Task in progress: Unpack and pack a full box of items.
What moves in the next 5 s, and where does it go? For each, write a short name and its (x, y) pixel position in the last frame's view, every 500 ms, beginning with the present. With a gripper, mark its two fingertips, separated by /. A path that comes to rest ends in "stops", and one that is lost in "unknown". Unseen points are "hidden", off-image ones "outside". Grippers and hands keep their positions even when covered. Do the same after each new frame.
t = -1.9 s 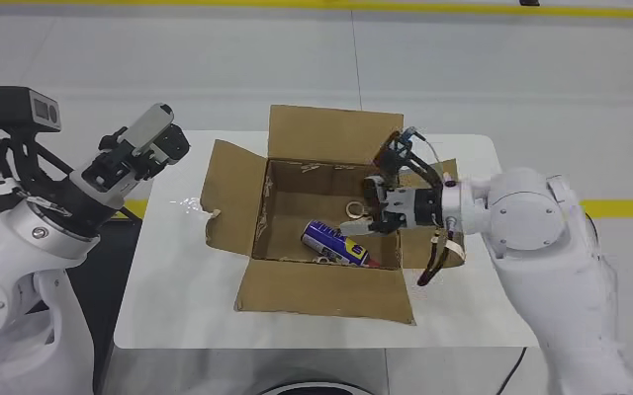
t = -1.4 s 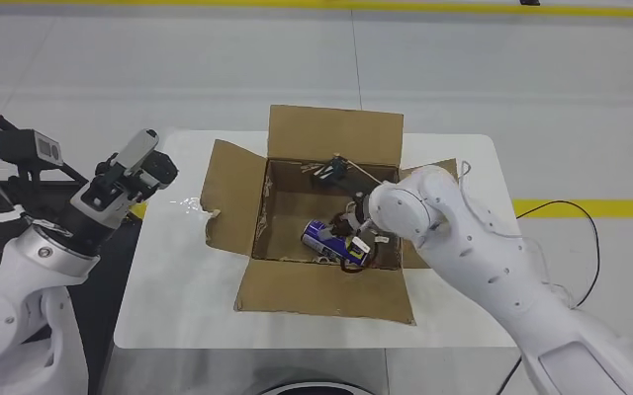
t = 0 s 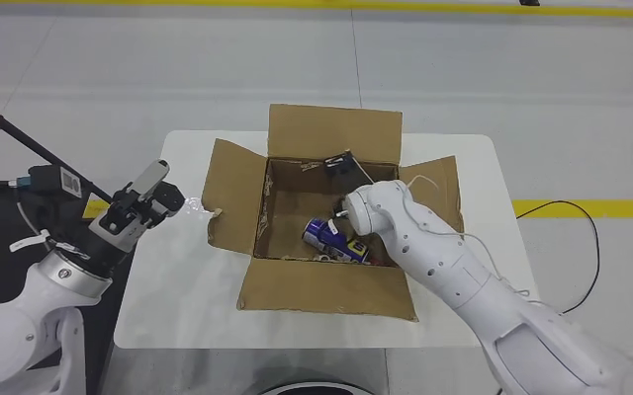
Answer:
white tape roll: hidden hidden hidden hidden hidden (351, 197) (356, 190) (367, 189) (368, 194) (366, 199) (365, 199)
robot's left gripper: (172, 190)/(161, 163) (179, 191)/(170, 165) (180, 191)/(173, 165) (180, 192)/(175, 166) (181, 192)/(176, 166) (183, 190)/(179, 163) (189, 185)/(183, 158) (194, 188)/(188, 161) stops
robot's right gripper: (327, 209)/(370, 195) (331, 211)/(372, 201) (338, 212)/(369, 206) (339, 211)/(370, 207) (344, 207)/(359, 204) (340, 200)/(356, 197) (343, 197)/(357, 193) (363, 195)/(377, 189) (361, 207)/(371, 197) stops

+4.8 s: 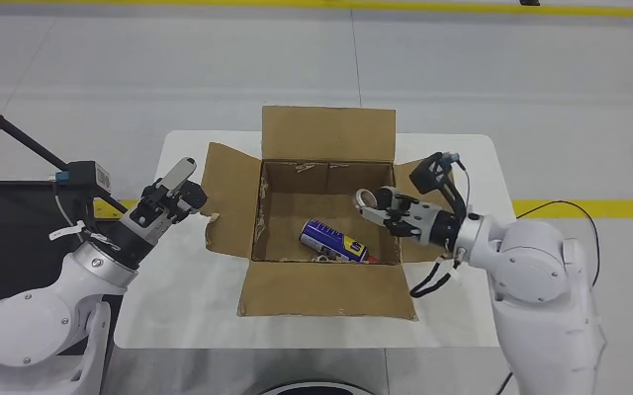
white tape roll: (365, 199) (366, 199) (413, 204) (471, 210) (481, 248) (480, 265) hidden hidden hidden hidden hidden
robot's left gripper: (195, 188)/(189, 161) (195, 188)/(189, 161) (195, 188)/(189, 161) (195, 188)/(189, 161) (195, 188)/(189, 161) (195, 188)/(189, 161) (195, 188)/(189, 161) (181, 179)/(170, 151) (127, 191)/(116, 159) (159, 229)/(163, 198) (175, 223)/(181, 190)
robot's right gripper: (360, 209)/(371, 198) (361, 209)/(371, 199) (397, 195)/(409, 184) (464, 217)/(479, 208) (474, 251)/(487, 246) (467, 262)/(467, 262) (457, 260)/(471, 256) (465, 248)/(517, 227) (459, 211)/(515, 177) (418, 221)/(467, 178) (393, 217)/(441, 172)

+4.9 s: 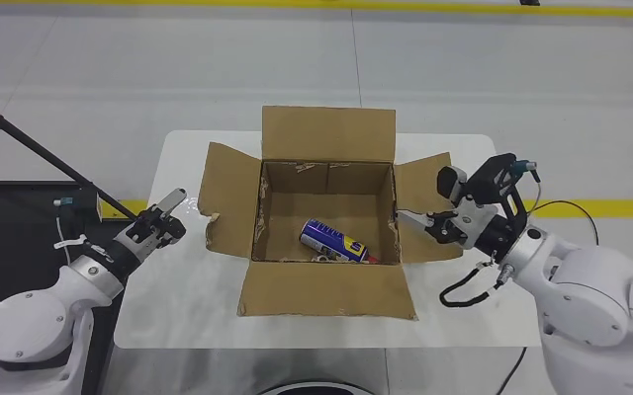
blue WD-40 spray can: (336, 243) (336, 243) (336, 243) (336, 243) (334, 240) (330, 231) (325, 221) (329, 225) (333, 228) (336, 231) (338, 210)
robot's left gripper: (175, 223)/(181, 190) (177, 222)/(183, 188) (173, 223)/(176, 188) (167, 225)/(167, 190) (160, 225)/(158, 190) (158, 224)/(155, 188) (156, 222)/(152, 186) (156, 222)/(153, 187) (149, 223)/(145, 187) stops
robot's right gripper: (393, 217)/(441, 172) (335, 244)/(376, 189) (304, 260)/(339, 211) (306, 257)/(338, 209) (314, 260)/(339, 220) (319, 241)/(332, 222) (310, 222)/(325, 202) (320, 233)/(334, 214) (319, 237)/(334, 217) (322, 240)/(341, 214) (312, 220)/(331, 197)

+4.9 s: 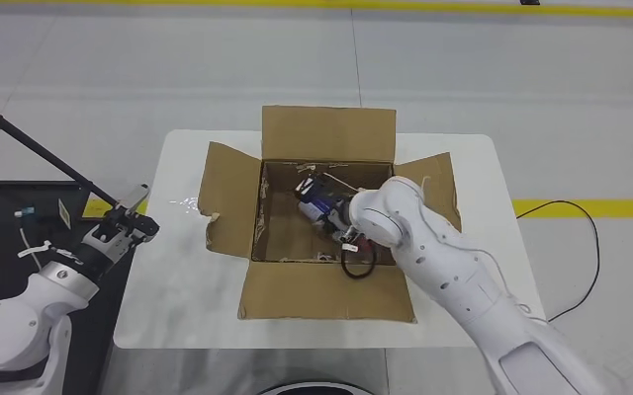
blue WD-40 spray can: (334, 217) (352, 183) (442, 174) (485, 211) (484, 242) (471, 256) (468, 255) (466, 256) stops
robot's left gripper: (147, 222)/(143, 185) (152, 220)/(149, 184) (165, 219)/(163, 184) (173, 215)/(174, 179) (160, 210)/(158, 173) stops
robot's right gripper: (315, 225)/(333, 202) (318, 189)/(343, 167) (426, 158)/(457, 147) (472, 200)/(501, 196) (467, 232)/(495, 230) (452, 245)/(479, 244) (448, 242)/(473, 242) (448, 242)/(483, 243) (445, 242)/(486, 242) (445, 241)/(489, 241) (469, 216)/(528, 216)

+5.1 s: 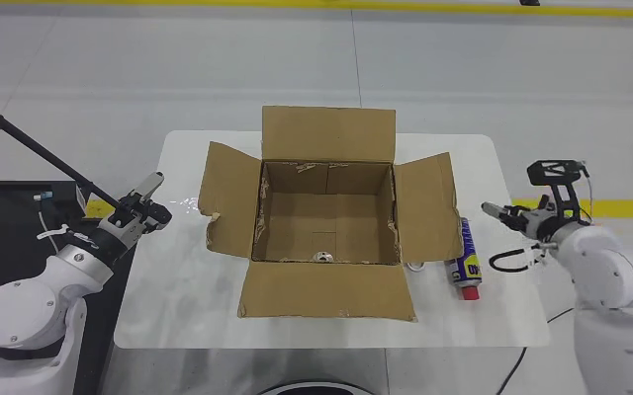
robot's left gripper: (160, 210)/(158, 173) (160, 210)/(158, 173) (160, 210)/(158, 173) (160, 210)/(158, 173) (167, 202)/(166, 164) (166, 203)/(163, 166) (166, 205)/(165, 170) (159, 214)/(154, 182) (161, 217)/(153, 185) stops
robot's right gripper: (479, 205)/(544, 204) (426, 178)/(492, 147) (408, 176)/(470, 140) (392, 179)/(452, 140) (348, 188)/(395, 136) (319, 206)/(353, 150) (307, 229)/(337, 171) (294, 252)/(326, 201) (294, 268)/(323, 215) (301, 263)/(332, 213) (309, 263)/(330, 229)

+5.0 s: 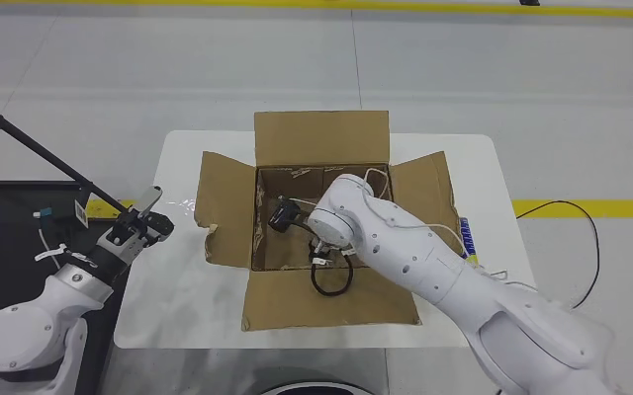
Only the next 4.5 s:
round metal part: hidden hidden hidden hidden hidden (310, 235) (351, 223) (432, 213) (491, 231) (499, 259)
robot's right gripper: (309, 263)/(331, 228) (312, 266)/(325, 242) (314, 272)/(326, 249) (318, 271)/(325, 255) (322, 268)/(326, 260) (308, 243)/(312, 235) (333, 225)/(339, 217) (425, 205)/(434, 199) (498, 229)/(508, 226) (499, 259)/(509, 258)

